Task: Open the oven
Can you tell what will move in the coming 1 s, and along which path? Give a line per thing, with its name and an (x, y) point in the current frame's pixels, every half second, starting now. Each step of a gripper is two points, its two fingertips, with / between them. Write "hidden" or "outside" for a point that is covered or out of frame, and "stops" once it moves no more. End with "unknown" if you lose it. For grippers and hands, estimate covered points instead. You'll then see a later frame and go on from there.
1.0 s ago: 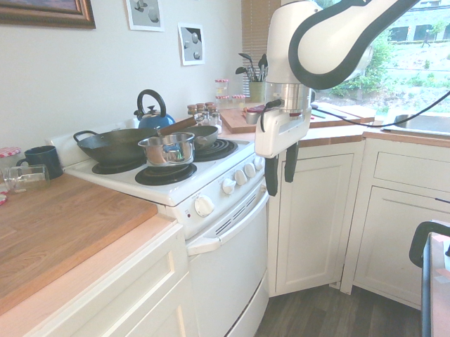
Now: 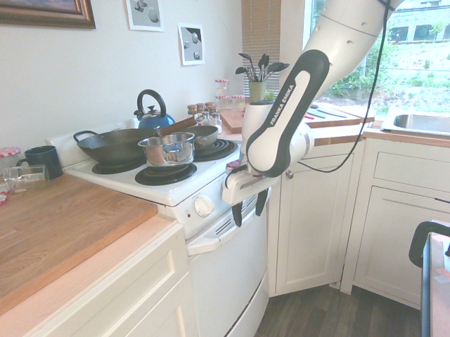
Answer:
robot gripper: (238, 226)/(258, 216) (228, 231)/(243, 218) (255, 235)/(269, 221)

